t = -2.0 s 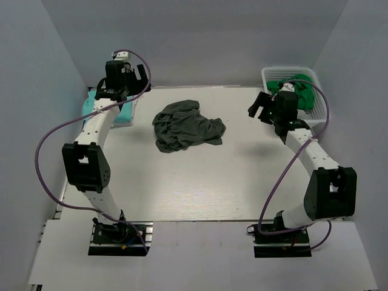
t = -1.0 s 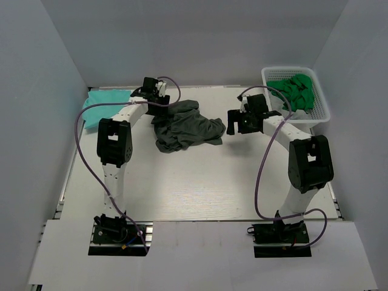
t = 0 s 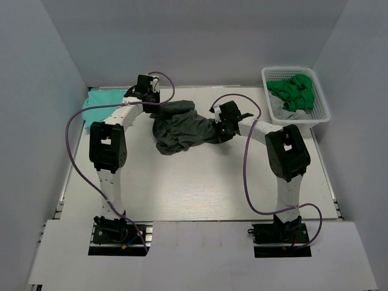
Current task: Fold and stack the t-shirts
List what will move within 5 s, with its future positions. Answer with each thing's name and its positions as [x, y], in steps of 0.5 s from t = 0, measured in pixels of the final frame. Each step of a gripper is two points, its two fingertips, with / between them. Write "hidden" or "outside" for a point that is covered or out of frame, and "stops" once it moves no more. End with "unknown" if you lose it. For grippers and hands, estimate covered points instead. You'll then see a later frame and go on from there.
dark grey t-shirt: [184, 127] [186, 128] [191, 91] [200, 109] [207, 130] [207, 131] [207, 130] [206, 129] [211, 125] stops
robot's left gripper: [159, 112]/[159, 112] [148, 95]/[148, 95] [112, 63]/[113, 63] [89, 77]/[90, 76] [137, 137]/[150, 128] [129, 137]/[146, 127] [124, 140]/[142, 133] [128, 139]/[146, 133] [135, 152]/[152, 150] [136, 153]/[148, 153] [148, 145]/[152, 146]
robot's right gripper: [218, 141]/[218, 141] [239, 114]/[239, 114] [279, 78]/[279, 78] [311, 65]/[311, 65] [258, 104]/[265, 105] [236, 112]/[254, 111] [210, 142]/[225, 138] [218, 129]/[233, 128] [222, 116]/[237, 115] [220, 114]/[236, 111] [229, 137]/[246, 135]

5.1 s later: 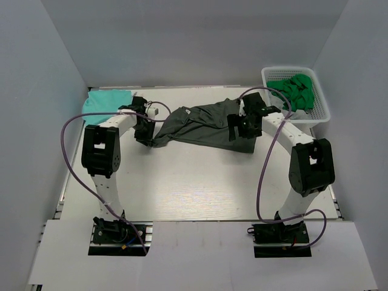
dark grey t-shirt: [212, 124] [212, 124] [212, 124] [213, 122] [214, 111] [214, 97] [205, 103] [192, 115] [191, 134] [196, 155] [195, 155]
robot's left gripper: [149, 145]/[153, 145] [156, 142]/[156, 142] [157, 128]/[157, 128] [159, 126]/[159, 126] [153, 91]/[153, 91] [136, 67]/[136, 67] [103, 57]/[103, 57] [61, 45]/[61, 45] [117, 25]/[117, 25] [149, 109]/[165, 108] [143, 92]/[161, 89]
robot's right gripper: [231, 140]/[248, 138] [238, 148]/[256, 148] [241, 148]/[257, 150] [247, 150]/[247, 150] [259, 98]/[259, 98] [282, 60]/[282, 60] [293, 51]/[293, 51] [314, 71]/[314, 71] [288, 64]/[288, 64] [243, 108]/[260, 109] [237, 105]/[254, 106]

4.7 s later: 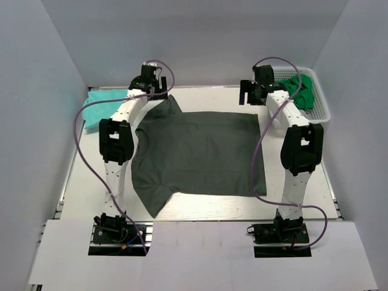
dark grey t-shirt: [195, 155] [195, 155] [196, 146] [196, 137] [196, 135] [196, 135] [196, 135] [196, 135] [196, 135] [197, 134] [197, 131]
robot's left gripper: [146, 98]/[164, 97] [147, 112]/[165, 108] [154, 123]/[170, 119] [158, 107]/[174, 104] [146, 107]/[164, 103] [138, 187]/[156, 179] [144, 192]/[159, 187] [153, 189]/[153, 189] [154, 185]/[154, 185] [155, 179]/[155, 179] [161, 153]/[161, 153]
robot's right gripper: [242, 103]/[260, 103] [233, 118]/[250, 119] [231, 128]/[247, 129] [229, 111]/[245, 112] [230, 110]/[246, 111] [235, 132]/[252, 137] [242, 142]/[259, 148] [250, 164]/[268, 171] [247, 168]/[263, 174] [255, 170]/[258, 171] [253, 160]/[253, 160]

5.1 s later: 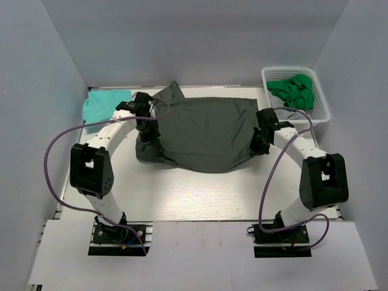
dark grey t-shirt: [197, 131] [197, 124] [196, 122] [196, 121] [196, 121] [195, 124] [193, 141] [193, 155] stops
robot's left gripper: [160, 147]/[160, 147] [157, 121]/[157, 121] [157, 107]/[161, 106] [153, 110]/[168, 107] [155, 139]/[170, 133] [149, 133]/[164, 127] [144, 166]/[160, 158] [132, 151]/[151, 144] [148, 107]/[164, 103] [157, 100]/[173, 98] [168, 108]/[172, 109]
robot's right gripper: [251, 154]/[251, 154] [247, 130]/[247, 130] [248, 118]/[254, 120] [234, 118]/[250, 122] [235, 128]/[251, 134] [240, 133]/[256, 139] [241, 151]/[257, 157] [238, 160]/[256, 165] [238, 123]/[255, 127] [242, 115]/[259, 121] [249, 120]/[267, 125]

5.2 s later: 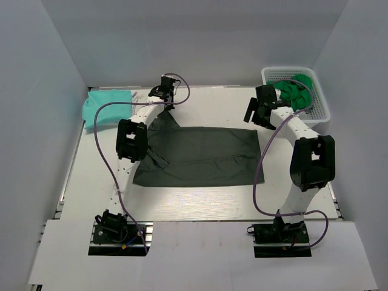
dark grey t-shirt: [193, 156] [193, 156] [193, 156] [193, 156] [195, 160] [195, 164] [195, 165] [194, 166] [192, 164] [198, 144] [201, 141]
robot's left gripper: [165, 108]/[165, 108] [160, 114]/[160, 114] [160, 113]/[160, 113] [156, 119]/[156, 119] [146, 141]/[146, 141] [147, 174]/[149, 173] [136, 169]/[155, 163] [144, 161]/[162, 156] [141, 163]/[159, 156] [156, 118]/[170, 110] [194, 94]/[204, 88]
robot's right gripper: [250, 122]/[267, 127] [247, 123]/[262, 130] [249, 126]/[261, 133] [256, 130]/[256, 130] [254, 128]/[254, 128] [254, 135]/[254, 135] [256, 146]/[273, 153] [232, 133]/[249, 136] [233, 143]/[248, 147] [233, 152]/[248, 154] [207, 188]/[220, 184]

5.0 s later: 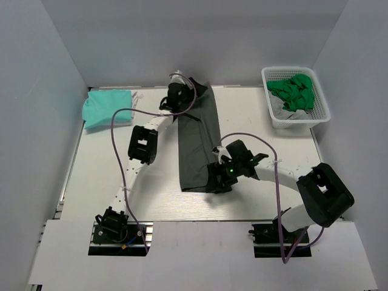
robot's left gripper: [196, 94]/[207, 88] [201, 94]/[213, 89] [178, 80]/[196, 75] [145, 171]/[163, 162] [140, 182]/[160, 174] [140, 182]/[160, 176] [140, 182]/[160, 176] [141, 182]/[161, 177] [141, 182]/[161, 178] [142, 182]/[162, 177] [144, 182]/[164, 178]
robot's right gripper: [206, 190]/[218, 186] [199, 184]/[211, 179] [210, 170]/[226, 170] [208, 177]/[222, 176] [206, 193]/[218, 190] [208, 191]/[215, 190] [211, 190]/[211, 190] [205, 185]/[205, 185] [196, 187]/[196, 187] [189, 190]/[190, 190] [175, 186]/[191, 180]

